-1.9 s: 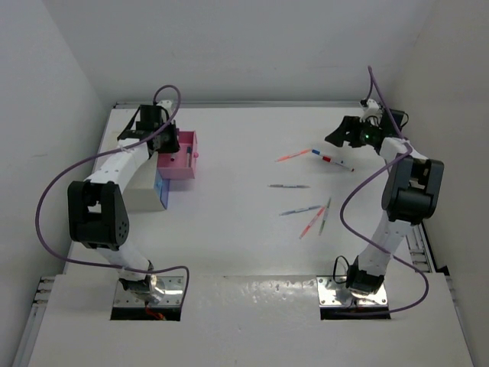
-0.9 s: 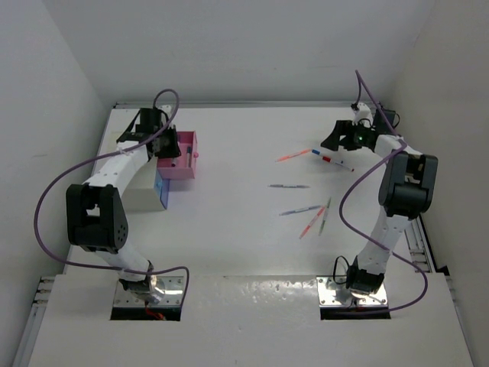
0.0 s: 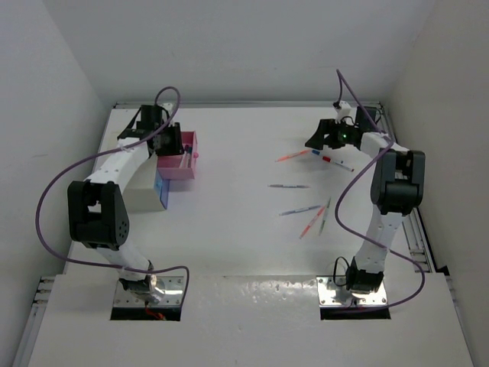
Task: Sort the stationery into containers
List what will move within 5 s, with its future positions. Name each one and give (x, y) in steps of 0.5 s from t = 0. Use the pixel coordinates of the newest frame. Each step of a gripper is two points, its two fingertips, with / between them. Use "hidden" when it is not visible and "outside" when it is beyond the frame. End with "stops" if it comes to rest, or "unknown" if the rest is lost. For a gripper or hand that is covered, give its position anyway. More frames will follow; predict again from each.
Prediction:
red-capped marker: (338, 164) (338, 164) (338, 164) (338, 164) (338, 164) (331, 162) (291, 153) (251, 146) (241, 147) (234, 147) (228, 148)
orange pen: (293, 155) (293, 155) (293, 155) (293, 155) (293, 155) (294, 156) (297, 161) (300, 166) (303, 170) (305, 175) (307, 178)
robot's left gripper: (176, 151)/(184, 151) (180, 139)/(191, 140) (185, 119)/(196, 123) (185, 122)/(197, 127) (185, 122)/(197, 127) (185, 123)/(197, 127) (195, 144)/(205, 148) (216, 144)/(224, 144) (228, 142)/(234, 142) (227, 144)/(233, 143) (231, 141)/(233, 141)
robot's right gripper: (306, 144)/(321, 142) (309, 142)/(325, 141) (339, 147)/(346, 143) (342, 170)/(349, 164) (343, 171)/(350, 165) (342, 173)/(343, 172) (317, 177)/(318, 176) (254, 157)/(255, 157) (236, 156)/(237, 156) (235, 154)/(235, 154) (230, 160)/(231, 160)

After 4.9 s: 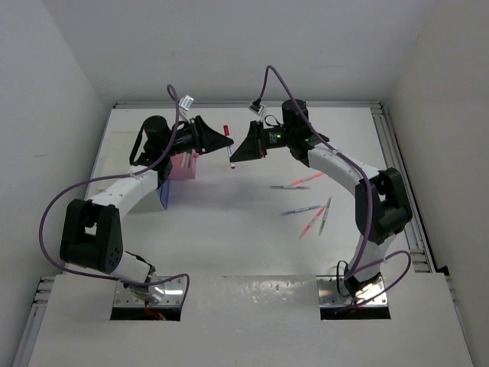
red-capped marker: (229, 147) (210, 149) (188, 151) (171, 153) (181, 156) stops
blue-capped marker: hidden hidden hidden (332, 151) (332, 151) (332, 151) (321, 141) (306, 126) (260, 136) (231, 150) (225, 151)
robot's left gripper: (230, 141)/(233, 141) (212, 128)/(214, 128) (172, 139)/(175, 139) (170, 145)/(176, 145) (179, 125)/(191, 126) (192, 121)/(205, 124) (192, 122)/(204, 125) (181, 125)/(192, 125) (202, 134)/(210, 134) (214, 134)/(220, 134) (217, 135)/(222, 135)
robot's right gripper: (230, 159)/(231, 159) (250, 147)/(255, 150) (303, 139)/(311, 142) (318, 128)/(327, 131) (329, 137)/(338, 137) (328, 149)/(336, 147) (331, 151)/(331, 151) (323, 138)/(323, 137) (244, 138)/(244, 137) (227, 148)/(227, 148) (223, 151)/(223, 151)

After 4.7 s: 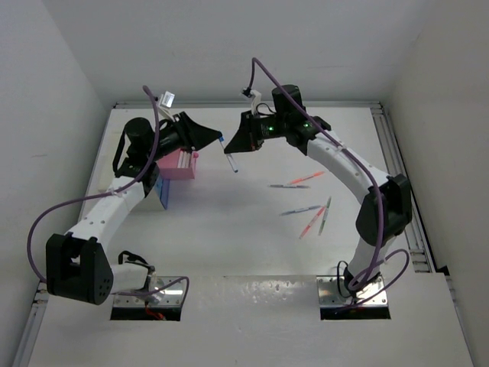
purple-capped marker: (185, 157) (185, 157) (185, 157) (185, 157) (185, 157) (185, 157) (185, 157) (185, 157) (181, 157) (174, 156) hidden
dark-capped marker: (188, 158) (188, 158) (188, 158) (188, 158) (188, 158) (188, 158) (188, 158) (188, 158) (184, 157) (177, 157) hidden
red-capped marker: (181, 156) (181, 156) (181, 156) (181, 156) (181, 156) (181, 156) (181, 156) (181, 156) (178, 156) (171, 155) hidden
blue-capped marker: (228, 153) (223, 150) (194, 139) (175, 143) (172, 153) (178, 157) (184, 158) (184, 158) (181, 157) (174, 157) hidden
pink drawer: (177, 155) (177, 155) (177, 155) (177, 155) (177, 155) (177, 155) (177, 155) (177, 155) (174, 155) (165, 154) (152, 154)
robot's left gripper: (217, 133)/(222, 133) (219, 137)/(223, 137) (203, 124)/(205, 124) (173, 133)/(175, 133) (176, 140)/(178, 140) (176, 127)/(183, 127) (140, 130)/(140, 130) (136, 156)/(136, 156) (141, 161)/(141, 161) (144, 157)/(144, 157) (145, 156)/(145, 156)
robot's right gripper: (225, 151)/(226, 150) (222, 149)/(222, 149) (223, 148)/(228, 145) (250, 137)/(256, 135) (252, 141)/(257, 140) (245, 139)/(248, 139) (212, 149)/(213, 149) (198, 157)/(199, 157) (191, 159)/(193, 159) (180, 162)/(183, 162) (166, 161)/(170, 161)

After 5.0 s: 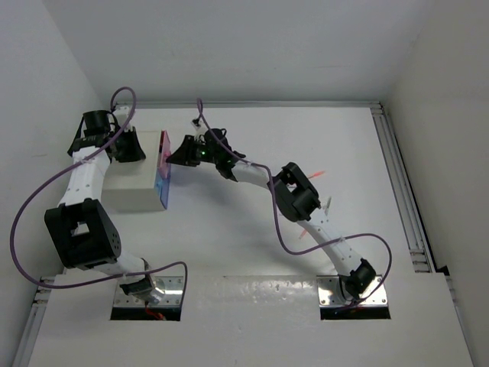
blue drawer: (151, 178) (151, 178) (151, 178) (151, 178) (151, 178) (151, 178) (151, 178) (153, 178) (162, 178) (178, 178) (182, 178)
robot's left gripper: (145, 156)/(145, 156) (146, 155)/(146, 155) (147, 154)/(147, 154) (150, 154)/(150, 154) (154, 153)/(154, 153) (155, 152)/(156, 152) (155, 152)/(156, 152) (147, 150)/(148, 150) (144, 150)/(147, 149) stops
robot's right gripper: (167, 161)/(170, 161) (164, 163)/(168, 164) (175, 171)/(180, 173) (171, 173)/(174, 174) (171, 176)/(174, 178) (168, 176)/(171, 177) (167, 174)/(169, 176) (167, 175)/(169, 176) (178, 175)/(180, 176) (198, 174)/(200, 175) (203, 165)/(211, 171)

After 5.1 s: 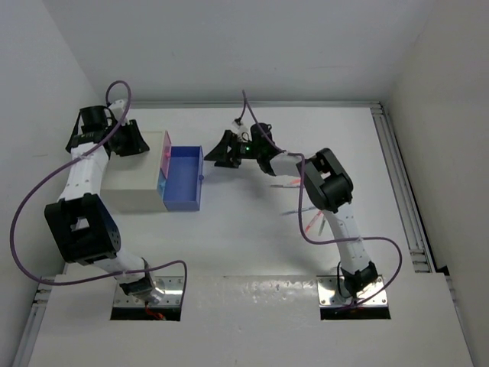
green pen: (325, 216) (325, 216) (325, 216) (325, 216) (325, 216) (322, 211) (293, 164) (231, 164) (216, 160) (203, 163) (195, 174)
blue pen: (300, 210) (300, 210) (300, 210) (300, 210) (300, 210) (300, 209) (293, 200) stops
robot's left gripper: (142, 148)/(148, 147) (179, 138)/(185, 142) (224, 182)/(227, 186) (219, 172)/(222, 176) (205, 168)/(210, 172) (202, 172)/(206, 176) (216, 164)/(220, 167) (234, 147)/(238, 151) (224, 141)/(225, 142) (190, 151)/(192, 151) (180, 156)/(188, 157)
robot's right gripper: (206, 158)/(215, 164) (266, 143)/(276, 136) (313, 200)/(326, 202) (321, 210)/(327, 211) (321, 219)/(327, 220) (323, 220)/(325, 221) (293, 170)/(293, 170) (233, 173)/(233, 173) (240, 165)/(246, 162) (291, 200)/(300, 198) (301, 216)/(311, 213)

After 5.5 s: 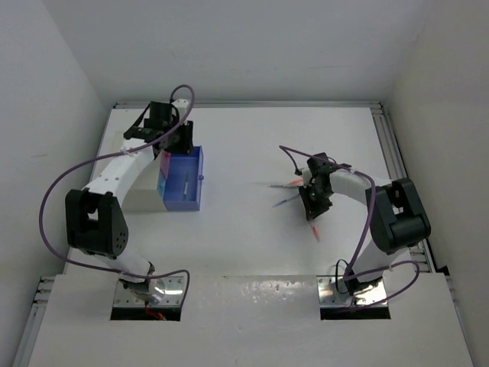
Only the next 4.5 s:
orange pen: (311, 222) (283, 198) (254, 175) (242, 171) (210, 160) (185, 174) (196, 179) stops
blue pen: (291, 197) (291, 197) (291, 197) (291, 197) (291, 197) (291, 197) (291, 197) (293, 196) (293, 198) (293, 216)
grey pen: (289, 186) (289, 186) (289, 186) (289, 186) (289, 186) (289, 186) (289, 186) (289, 186) (290, 190) (293, 211)
robot's left gripper: (184, 147)/(193, 148) (218, 152)/(227, 157) (238, 152)/(243, 156) (243, 152)/(243, 152) (197, 131)/(199, 131) (182, 155)/(189, 156) (186, 156)/(196, 159) (188, 156)/(197, 158) (187, 157)/(195, 159) (189, 152)/(196, 154)
robot's right gripper: (308, 219)/(311, 218) (287, 183)/(287, 183) (249, 167)/(249, 167) (239, 170)/(240, 169) (268, 167)/(273, 163) (284, 180)/(287, 174) (288, 196)/(287, 191) (291, 203)/(289, 197) (292, 201)/(291, 197) (288, 209)/(288, 208)

